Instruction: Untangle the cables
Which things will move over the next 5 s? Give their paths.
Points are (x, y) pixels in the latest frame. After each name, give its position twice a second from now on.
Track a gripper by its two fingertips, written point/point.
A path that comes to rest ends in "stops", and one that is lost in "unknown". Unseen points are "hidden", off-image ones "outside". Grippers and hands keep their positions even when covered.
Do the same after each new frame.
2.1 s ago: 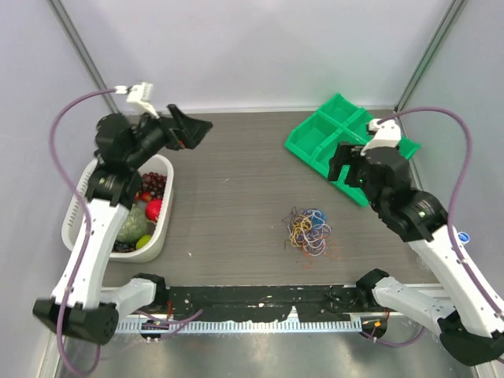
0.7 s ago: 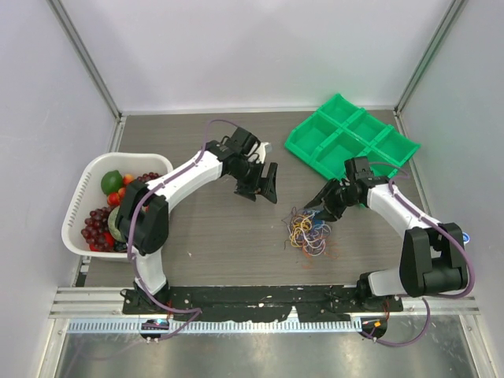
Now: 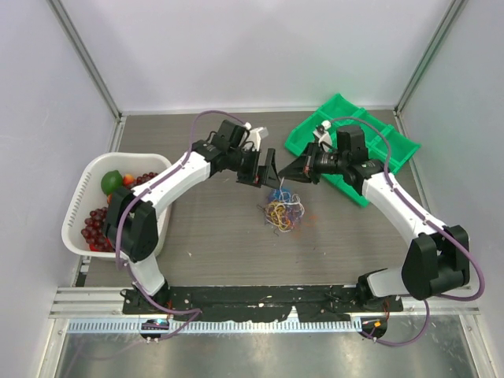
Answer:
white cable: (287, 202) (264, 189) (274, 155) (287, 123) (290, 121) (267, 177) (264, 192) (265, 192) (260, 176) (254, 162) (255, 175)
white cable: (286, 213) (264, 202) (266, 193) (268, 187) (281, 195) (273, 204) (273, 207) (273, 207) (271, 204) (268, 203) (263, 210)
blue cable: (281, 196) (270, 189) (288, 163) (303, 133) (321, 150) (270, 195) (270, 199) (270, 199) (267, 200) stops
yellow cable: (277, 215) (251, 193) (252, 197) (256, 205) (279, 212) (278, 226) (278, 227) (278, 227) (277, 226) (276, 226) (272, 228)
dark brown cable: (271, 213) (247, 195) (239, 202) (233, 212) (239, 214) (243, 215) stops
purple cable: (291, 210) (262, 202) (268, 198) (276, 198) (289, 195) (285, 204) stops
orange cable: (301, 220) (264, 220) (269, 206) (279, 194) (297, 199) (297, 199) stops
robot's left gripper: (261, 186)/(280, 187) (259, 179)/(278, 178) (243, 206)/(262, 205) (228, 203)/(247, 203) (232, 177)/(253, 178) (226, 144)/(248, 147) (259, 162)/(272, 166) (277, 168)/(277, 168) (273, 162)/(274, 162) (253, 110)/(253, 111) (261, 126)/(261, 126)
robot's right gripper: (279, 175)/(279, 175) (260, 142)/(260, 142) (265, 49)/(265, 49) (292, 20)/(292, 20) (297, 22)/(298, 22) (267, 136)/(267, 136) (267, 164)/(267, 164) (267, 152)/(268, 153) (245, 151)/(249, 156) (261, 190)/(271, 194) (271, 151)/(279, 150)

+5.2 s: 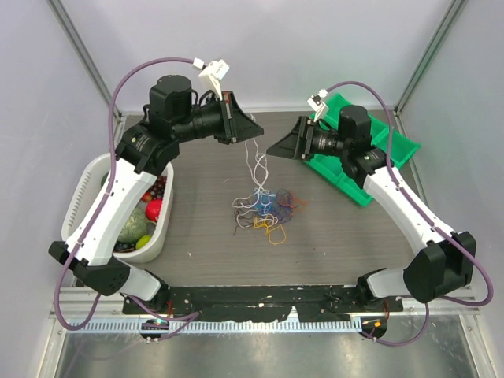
white cable: (255, 181) (254, 161) (253, 141) (251, 121) (231, 140) (238, 150) (243, 173) (245, 169) (246, 165) (270, 145) (361, 133)
white cable: (261, 213) (256, 216) (250, 220) (244, 224) (250, 220) stops
blue cable: (265, 202) (262, 200) (259, 198) (257, 195) (260, 195) stops
yellow cable: (270, 229) (274, 228) (277, 227) (281, 225) (283, 219) stops
orange cable: (295, 203) (295, 203) (296, 203) (296, 202) (299, 198) (300, 194) stops
robot's left gripper: (262, 130)/(262, 130) (263, 132)/(264, 132) (262, 112)/(263, 112) (232, 65)/(233, 65) (229, 74)/(229, 74) (225, 109)/(225, 109) (247, 123)/(247, 122) (252, 119)/(252, 118) (254, 110)/(254, 109) (233, 119)/(246, 103) (217, 149)/(236, 140)
robot's right gripper: (268, 151)/(276, 152) (256, 154)/(265, 157) (247, 202)/(254, 202) (254, 222)/(262, 223) (267, 179)/(284, 177) (257, 144)/(272, 135) (240, 150)/(251, 141) (241, 150)/(253, 141) (238, 148)/(241, 146) (270, 112)/(270, 112) (369, 85)/(369, 86)

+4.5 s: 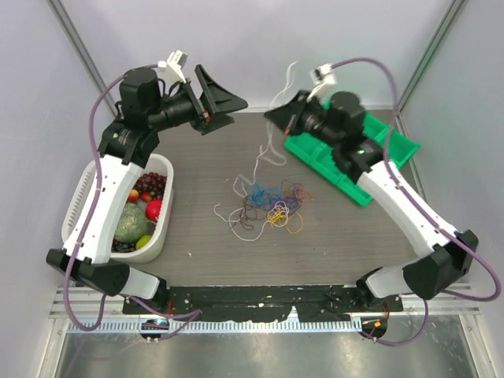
white cable: (266, 146) (356, 134) (370, 144) (371, 159) (372, 173) (368, 182) (366, 178) (370, 174) (370, 173) (367, 177) (365, 180)
robot's left gripper: (233, 119)/(246, 103) (217, 149)/(236, 139) (213, 151)/(236, 149) (218, 153)/(243, 156) (217, 154)/(242, 161) (220, 155)/(245, 163) (224, 156)/(248, 164) (227, 160)/(250, 168) stops
robot's right gripper: (268, 114)/(268, 114) (368, 85)/(368, 85) (380, 118)/(381, 118) (404, 97)/(405, 97) (381, 153)/(382, 154) (362, 173)/(362, 173) (365, 162)/(378, 172) (384, 150)/(395, 160) (383, 141)/(393, 148) (379, 152)/(385, 156) (368, 169)/(372, 172)

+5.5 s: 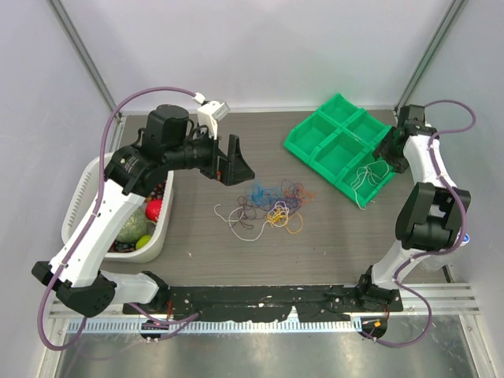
white cable: (253, 220) (253, 220) (253, 220) (253, 220) (253, 220) (253, 220) (253, 220) (252, 220) (251, 220) (251, 220) (234, 182)
robot's left gripper: (233, 163)/(254, 174) (237, 165)/(258, 176) (237, 165)/(258, 177) (237, 165)/(258, 177) (237, 165)/(258, 177) (235, 171)/(257, 181) (227, 186)/(249, 190) (227, 207)/(246, 209) (229, 210)/(239, 211) (232, 213)/(233, 213) (222, 148)/(223, 148)
robot's right gripper: (377, 160)/(392, 170) (362, 187)/(370, 189) (354, 198)/(362, 199) (357, 186)/(357, 186) (367, 160)/(367, 160) (365, 178)/(369, 179) (312, 165)/(325, 165) (280, 211)/(289, 210) (276, 206)/(284, 205) (259, 208)/(267, 207) (246, 213)/(255, 212)

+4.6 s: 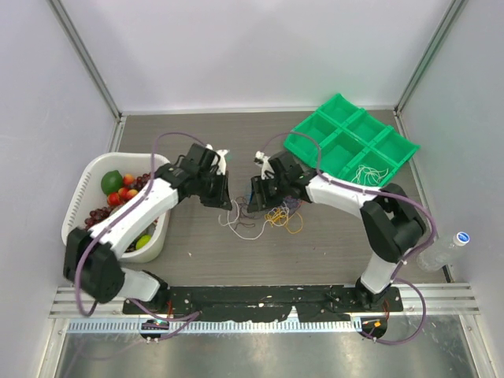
white cable: (251, 220) (229, 171) (216, 139) (219, 133) (222, 126) (223, 123) (243, 123) (247, 139) (236, 199) (235, 245) (229, 255)
yellow cable: (283, 219) (276, 220) (271, 221) stops
purple cable: (288, 199) (290, 208) (291, 213) (289, 213) stops
orange cable: (300, 195) (304, 205) (306, 211) (304, 211) (302, 212) (301, 213) (301, 213) (301, 213) (301, 213) hidden hidden
robot's left gripper: (231, 208)/(231, 208) (208, 120)/(208, 120) (181, 65)/(181, 65) (192, 61)/(192, 61) (196, 63)/(196, 63) (192, 66)/(193, 66) (199, 82)/(199, 82) (214, 108)/(214, 108) (210, 196)/(210, 196) (212, 240)/(213, 240) (191, 235)/(208, 230)
robot's right gripper: (249, 211)/(257, 209) (248, 210)/(257, 210) (254, 170)/(264, 171) (261, 171)/(269, 164) (246, 196)/(255, 186) (246, 173)/(255, 165) (239, 149)/(239, 149) (253, 107)/(253, 107) (235, 205)/(235, 205) (228, 246)/(228, 245) (220, 236)/(222, 236)

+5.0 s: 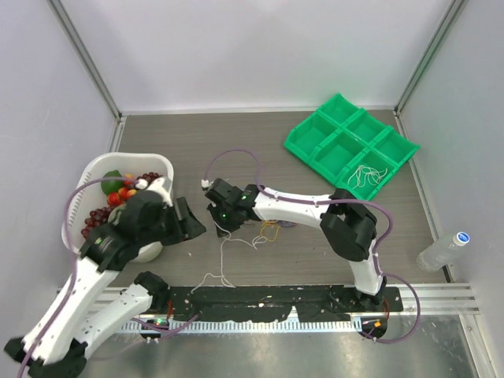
white cable: (228, 256) (214, 268) (214, 268) (215, 269) (215, 270) (222, 260) (225, 249) (229, 238) (231, 235) stops
robot's left gripper: (188, 233)/(204, 228) (179, 222)/(193, 216) (184, 214)/(200, 209) (185, 212)/(201, 207) (185, 210)/(201, 206) (183, 205)/(200, 201) (182, 193)/(201, 189) (178, 187)/(198, 184) stops
robot's right gripper: (219, 236)/(221, 235) (228, 247)/(237, 238) (227, 263)/(242, 248) (229, 266)/(238, 246) (221, 271)/(229, 253) (225, 242)/(226, 242) (258, 161)/(258, 161) (210, 221)/(210, 221) (214, 227)/(214, 227) (224, 225)/(229, 222) (220, 226)/(230, 212)

